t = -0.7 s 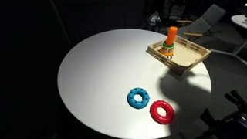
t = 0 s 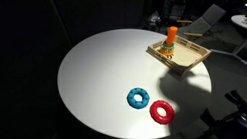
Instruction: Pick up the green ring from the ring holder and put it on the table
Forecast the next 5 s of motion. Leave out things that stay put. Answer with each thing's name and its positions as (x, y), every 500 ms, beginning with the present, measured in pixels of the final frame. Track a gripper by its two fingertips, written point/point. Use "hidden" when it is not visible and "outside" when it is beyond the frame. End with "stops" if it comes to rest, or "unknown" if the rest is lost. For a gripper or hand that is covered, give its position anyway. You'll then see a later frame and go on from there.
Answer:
gripper: outside outside outside outside outside (215, 2)/(196, 1) (201, 20)/(184, 20) (191, 31)/(176, 32) (185, 36)/(171, 38) (181, 38)/(168, 40) (177, 42)/(164, 43)

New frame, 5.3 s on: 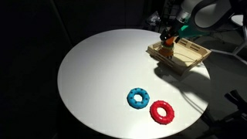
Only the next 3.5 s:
green ring: (168, 45) (168, 45) (167, 44) (166, 40) (165, 30) (162, 23) (162, 33) (162, 57)
gripper: (175, 42)/(162, 44) (173, 42)/(161, 44) (172, 42)/(162, 44) (171, 41)/(162, 43) (170, 30)/(161, 31) (170, 19)/(159, 20) (168, 33)/(158, 34) (172, 48)/(161, 49)

